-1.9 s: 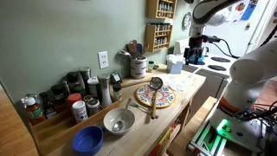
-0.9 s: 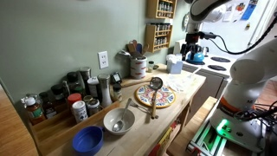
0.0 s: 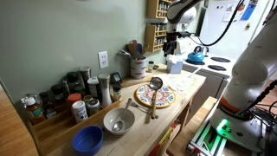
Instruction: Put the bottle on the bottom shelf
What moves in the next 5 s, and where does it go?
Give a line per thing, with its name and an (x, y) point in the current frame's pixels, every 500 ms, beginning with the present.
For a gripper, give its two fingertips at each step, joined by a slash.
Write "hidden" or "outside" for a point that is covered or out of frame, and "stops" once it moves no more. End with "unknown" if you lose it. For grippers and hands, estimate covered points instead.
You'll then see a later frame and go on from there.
small spice bottle with black cap: (151, 67) (151, 67) (151, 67) (151, 67) (151, 67) (151, 67) (151, 67) (151, 67) (151, 67) (154, 65) (156, 63)
gripper: (172, 55)/(166, 57) (164, 57)/(158, 58) (161, 59)/(155, 60) (159, 60)/(154, 61) (158, 60)/(152, 62) (157, 62)/(151, 64) (156, 63)/(150, 64) (155, 62)/(149, 64) (153, 64)/(147, 64) (153, 65)/(149, 65) (156, 62)/(153, 62)

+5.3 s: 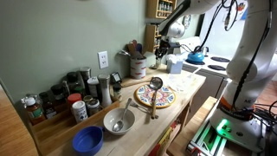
small spice bottle with black cap: (158, 61) (164, 50) (165, 41) (165, 37) (168, 35) (170, 29) (169, 26) (167, 26) (165, 25) (163, 26) (162, 27)
gripper: (160, 59)/(157, 59) (165, 48)/(162, 48) (168, 36)/(164, 37) (167, 34)/(163, 35) (170, 32)/(166, 33) (173, 25)/(169, 26) (171, 20)/(168, 21) (169, 21)/(166, 21) (167, 22)/(164, 21) (165, 23)/(162, 22) (164, 24)/(161, 24)

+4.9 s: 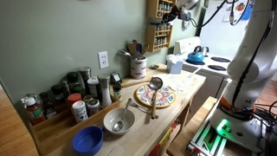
gripper: (165, 24)/(161, 23) (164, 25)/(161, 24) (167, 24)/(162, 24) (168, 27)/(163, 27) (167, 29)/(164, 29) (165, 28)/(165, 28) (164, 26)/(164, 26) (164, 26)/(164, 26) (167, 25)/(167, 25) (166, 23)/(166, 23) (165, 23)/(165, 23)

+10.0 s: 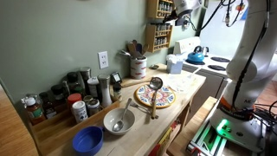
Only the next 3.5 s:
gripper: (164, 22)/(163, 22) (168, 22)/(164, 23) (171, 26)/(165, 26) (174, 31)/(168, 32) (177, 31)/(172, 31) (179, 23)/(173, 22) (178, 17)/(171, 17) (178, 17)/(172, 17)

